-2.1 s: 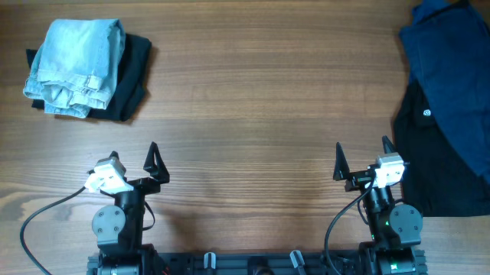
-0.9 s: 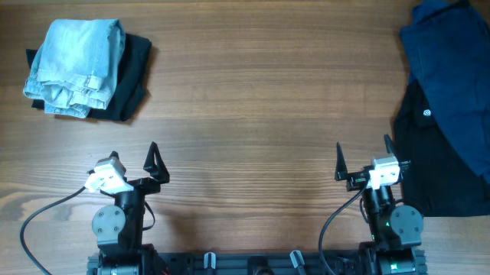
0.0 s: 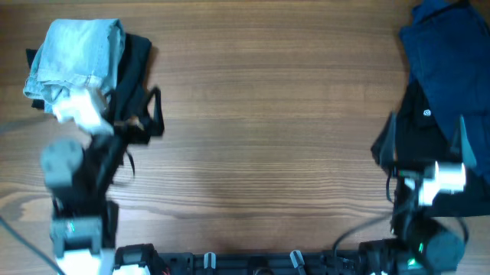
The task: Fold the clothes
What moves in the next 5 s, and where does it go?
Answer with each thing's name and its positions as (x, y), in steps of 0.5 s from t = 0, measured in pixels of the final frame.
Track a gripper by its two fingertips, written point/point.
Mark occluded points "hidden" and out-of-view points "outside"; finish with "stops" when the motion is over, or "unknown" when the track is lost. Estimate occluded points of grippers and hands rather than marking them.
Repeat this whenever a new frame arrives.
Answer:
dark blue shorts: (455, 80) (455, 80) (455, 80) (455, 80) (455, 80) (453, 73) (452, 66) (384, 81) (305, 101) (282, 103) (267, 103)
robot's left gripper: (117, 90)/(157, 89) (152, 71)/(181, 61) (162, 71)/(197, 62) (183, 80)/(220, 74) (200, 91)/(236, 87) (205, 91)/(241, 88) (210, 82)/(244, 80) (195, 71)/(228, 66) (170, 70)/(205, 62) (144, 74)/(179, 61) (142, 75)/(176, 62)
robot's right gripper: (393, 110)/(456, 113) (316, 73)/(355, 53) (329, 55)/(367, 43) (413, 33)/(454, 41) (408, 42)/(439, 50) (412, 58)/(427, 62) (431, 34)/(431, 34) (317, 29)/(318, 29) (236, 76)/(236, 76) (210, 111)/(210, 111) (216, 30)/(243, 12)

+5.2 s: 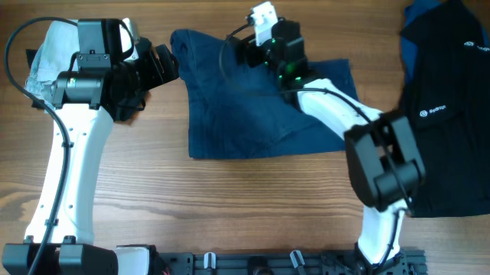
dark blue shorts: (262, 103) (262, 103) (262, 103) (262, 103) (262, 103) (264, 98) (267, 92) (270, 89) (272, 87) (275, 86) (276, 86)
robot's left gripper: (142, 76)/(176, 62) (141, 73)/(177, 59) (141, 74)/(177, 60) (140, 74)/(176, 60) (140, 74)/(176, 60) (140, 75)/(176, 61) (140, 75)/(176, 61) (138, 75)/(174, 61) (137, 74)/(173, 60) (142, 92)/(178, 77) (171, 137)/(204, 121)
robot's right gripper: (232, 38)/(263, 23) (250, 123)/(273, 102) (242, 150)/(258, 127) (241, 148)/(256, 128) (237, 152)/(252, 133) (251, 142)/(257, 136) (266, 61)/(266, 61) outside (345, 7)/(378, 10) (340, 45)/(376, 52) (373, 87)/(416, 108)

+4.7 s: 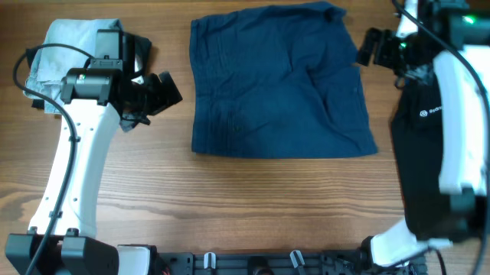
dark blue shorts: (276, 86) (276, 86) (276, 86) (276, 86) (276, 86) (266, 84) (247, 91) (251, 111) stops
robot's left gripper: (144, 114)/(178, 96) (177, 157)/(205, 141) (179, 153)/(203, 138) (190, 156)/(213, 143) (203, 143)/(203, 143) (188, 139)/(189, 139) (173, 131)/(174, 131) (198, 163)/(199, 162) (189, 158)/(189, 158) (191, 155)/(192, 155) (193, 153)/(193, 153)
robot's right gripper: (358, 57)/(398, 70) (361, 113)/(398, 136) (345, 143)/(370, 162) (343, 147)/(365, 164) (345, 142)/(364, 158) (352, 154)/(353, 154) (357, 132)/(357, 132) (371, 151)/(371, 151) (339, 166)/(357, 177) (328, 168)/(352, 180) (338, 168)/(338, 168)

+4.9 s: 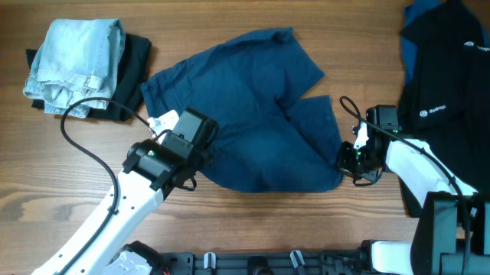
dark blue shorts: (251, 115) (242, 102) (234, 92) (231, 89) stops
robot's left gripper: (192, 155)/(192, 155) (184, 175)/(185, 175) (169, 146)/(169, 146) (144, 123)/(145, 122) (148, 85)/(154, 77) (142, 82)/(172, 62) (186, 86)/(217, 86) (189, 62)/(209, 63) (169, 78)/(200, 76) (176, 78)/(212, 75) (177, 80)/(212, 77)
robot's right gripper: (338, 169)/(338, 169) (350, 132)/(351, 132) (320, 57)/(320, 57) (300, 54)/(300, 54) (298, 39)/(298, 39) (281, 31)/(311, 32) (266, 66)/(292, 64) (268, 69)/(295, 67) (275, 70)/(304, 67) (288, 63)/(288, 63) (282, 28)/(282, 28)

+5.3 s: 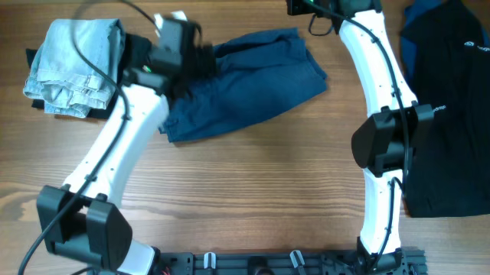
robot's left gripper: (170, 61)/(207, 55) (168, 61)/(201, 53) (179, 64)/(214, 63) (180, 62)/(214, 62) (180, 62)/(215, 62) (180, 61)/(215, 61) (180, 61)/(215, 61) (180, 61)/(215, 61) (179, 66)/(213, 66) (190, 77)/(216, 73) (204, 82)/(227, 79)
robot's right gripper: outside (277, 28)/(284, 27) (275, 53)/(293, 51) (302, 45)/(317, 45) (301, 57)/(304, 57) (300, 47)/(300, 47) (296, 46)/(302, 46) (294, 21)/(295, 21) (266, 32)/(280, 31) (254, 66)/(260, 65) (249, 66)/(254, 65)

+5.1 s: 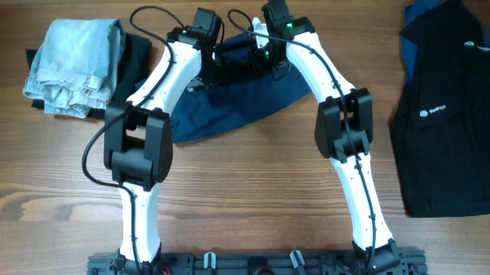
dark blue shorts: (231, 85) (231, 84) (231, 83) (231, 83) (231, 83) (236, 81) (239, 80) (240, 80) (240, 80) (251, 81) (263, 81)
robot's left gripper: (204, 85)/(227, 81) (201, 85)/(223, 80) (200, 84)/(223, 79) (200, 83)/(223, 78) (200, 83)/(223, 78) (200, 83)/(224, 78) (194, 68)/(225, 61) (164, 60)/(204, 50) (144, 67)/(184, 54) (145, 66)/(183, 54) (170, 77)/(203, 68)
robot's right gripper: (249, 68)/(253, 68) (241, 23)/(248, 22) (257, 27)/(286, 27) (295, 62)/(296, 62) (279, 44)/(280, 44) (269, 33)/(281, 32) (328, 32)/(361, 39) (319, 61)/(350, 63) (315, 67)/(338, 67) (322, 72)/(322, 72) (359, 84)/(360, 84)

